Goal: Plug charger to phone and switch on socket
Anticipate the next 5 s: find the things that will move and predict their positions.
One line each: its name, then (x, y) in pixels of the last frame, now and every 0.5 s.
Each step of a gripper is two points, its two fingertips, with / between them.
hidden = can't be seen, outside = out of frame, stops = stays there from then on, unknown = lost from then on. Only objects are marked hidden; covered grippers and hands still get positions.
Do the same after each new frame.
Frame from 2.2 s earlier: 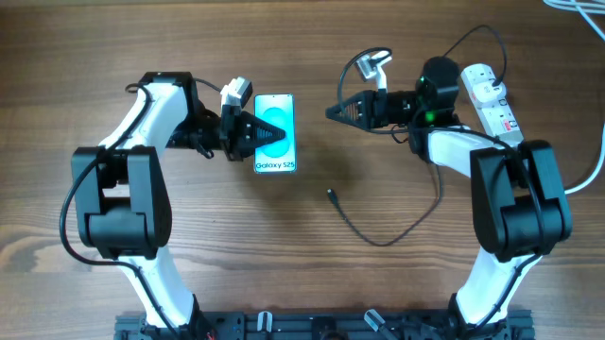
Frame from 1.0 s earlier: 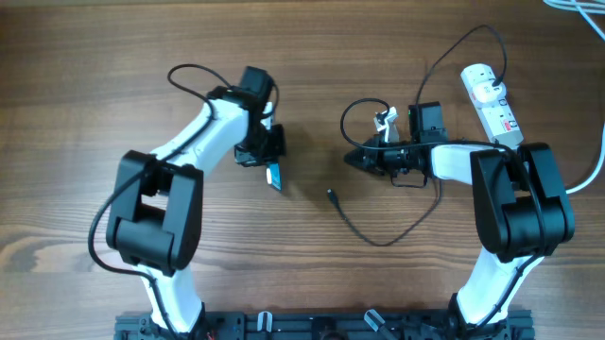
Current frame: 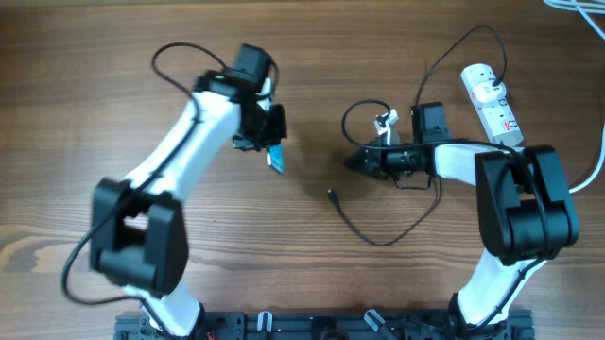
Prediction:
Galaxy S25 phone: (272, 140) (258, 111) (241, 126) (241, 127) (241, 127) (253, 105) (265, 83) (265, 80) (259, 74) (256, 64) (255, 59)
black charger cable: (434, 159) (434, 159) (434, 159) (436, 159) (440, 159) (414, 153) (388, 146) (386, 141) (384, 136) (385, 134) (387, 131)
robot's left gripper: (277, 140)/(278, 139) (278, 118)/(279, 118) (248, 131)/(249, 130) (247, 132)/(248, 131) (247, 132)/(248, 131) (247, 128)/(248, 128) (275, 86)/(276, 85) (278, 85)/(278, 84) (272, 78)/(272, 78) (269, 66)/(270, 66) (269, 61)/(269, 61)
robot's right gripper: (348, 163)/(351, 165) (362, 184)/(382, 180) (327, 202)/(343, 192) (336, 197)/(345, 190) (339, 195)/(340, 194) (342, 200)/(343, 199) (294, 185)/(295, 184) (272, 161)/(272, 161) (267, 164)/(267, 163) (264, 151)/(264, 150) (272, 132)/(272, 131)

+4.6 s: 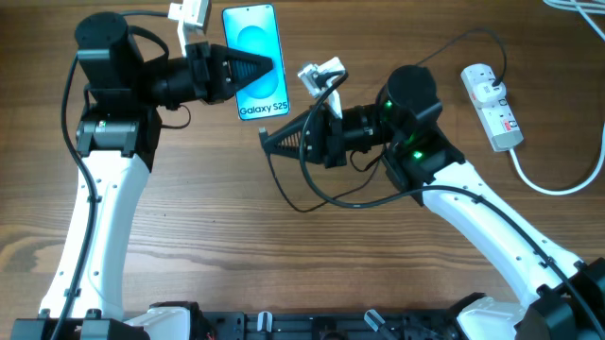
Galaxy S25 phone: (255, 62) (255, 59) (254, 57) (254, 58) (253, 59) (254, 61) (255, 64) (259, 67) (268, 80) stops
robot's left gripper: (269, 64)/(269, 64) (269, 60)/(269, 60) (268, 59)/(268, 58) (268, 60)/(269, 60) (268, 62)/(268, 62) (268, 64)/(268, 64) (272, 70)/(272, 70) (273, 71)/(273, 71) (282, 85)/(282, 84) stops
robot's right gripper: (266, 145)/(266, 144) (271, 132)/(271, 132) (268, 137)/(268, 136) (268, 133)/(268, 132) (267, 132)/(267, 131) (266, 133)/(266, 132) (266, 135)/(266, 135) (270, 133)/(270, 133) (277, 133)/(280, 119) (273, 164)/(272, 154) (268, 145)/(268, 143)

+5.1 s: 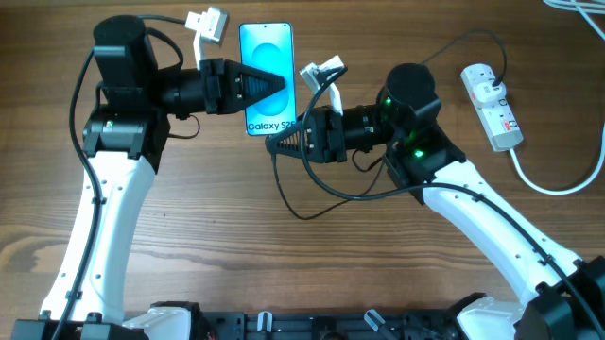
Galaxy S25 phone: (268, 79) (268, 79) (267, 78) (266, 76) (266, 74) (268, 78) (267, 78) (267, 78) (266, 76) (267, 78) (270, 101)
robot's left gripper: (281, 83)/(281, 83) (281, 83)/(281, 82) (281, 83)/(281, 83) (280, 82)/(280, 81) (280, 80)/(280, 79) (281, 82)/(281, 82) (281, 83)/(281, 83) (281, 83)/(281, 83) (280, 81)/(280, 81) (280, 82)/(280, 82) (270, 113)/(271, 113)
robot's right gripper: (268, 145)/(268, 142) (269, 148)/(269, 145) (269, 148)/(269, 148) (269, 145)/(269, 145) (269, 143)/(269, 143) (282, 121)/(280, 106) (282, 141)/(281, 136) (270, 155)/(269, 149) (266, 151)/(266, 150) (272, 137)/(271, 130) (280, 145)/(300, 141)

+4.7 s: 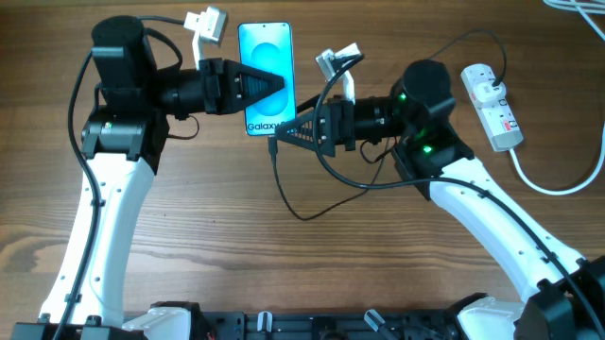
Galaxy S25 phone: (268, 79) (271, 116) (275, 138) (277, 141) (276, 146) (280, 146) (282, 142) (294, 119) (300, 115) stops
black charger cable: (388, 140) (388, 146) (390, 150) (391, 151) (390, 151) (392, 151) (393, 150) (391, 146) stops
robot's left gripper: (281, 83)/(281, 83) (262, 127)/(263, 126) (279, 137)/(280, 137) (280, 140)/(281, 140) (276, 147)/(278, 146) (276, 148)/(282, 147) (280, 147)/(281, 147) (301, 121)/(301, 121) (304, 118)/(304, 117) stops
robot's right gripper: (278, 134)/(278, 122) (294, 135)/(326, 134) (341, 145)/(385, 149) (361, 156)/(407, 160) (364, 167)/(409, 171) (363, 167)/(409, 170) (341, 161)/(384, 162) (302, 153)/(329, 147) (303, 145)/(308, 145) stops

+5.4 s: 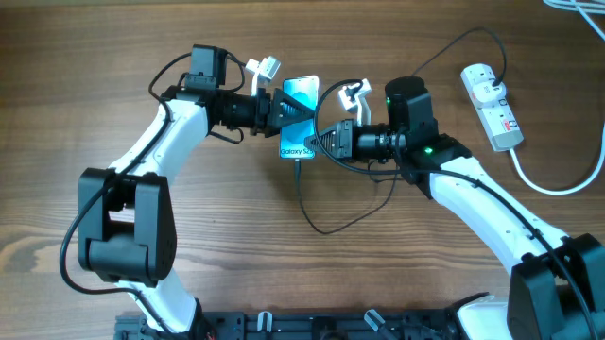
Galaxy S25 phone: (299, 118) (313, 132) (313, 139) (308, 141) stops
black charger cable: (397, 146) (408, 149) (413, 151) stops
robot's left gripper: (304, 121)/(312, 114) (251, 127)/(276, 109) (232, 132)/(264, 115) stops
robot's right gripper: (306, 142)/(307, 142) (321, 149)/(322, 149) (319, 155)/(320, 156) (314, 157)/(315, 158) (318, 157)/(323, 158) (319, 154)/(325, 156) (317, 154)/(325, 156) (306, 149)/(327, 155) (322, 151)/(342, 160) (416, 133)/(462, 147) (502, 94)/(544, 121)

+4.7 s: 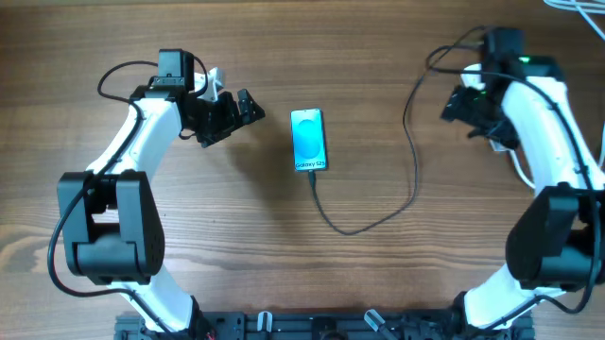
robot's right gripper: (455, 118)/(500, 138) (516, 87)/(556, 115) (514, 107)/(551, 131) (507, 98)/(544, 121) (502, 99)/(538, 122) (498, 100)/(534, 124) (498, 104)/(531, 129) (498, 99)/(532, 122) (496, 100)/(531, 122) stops

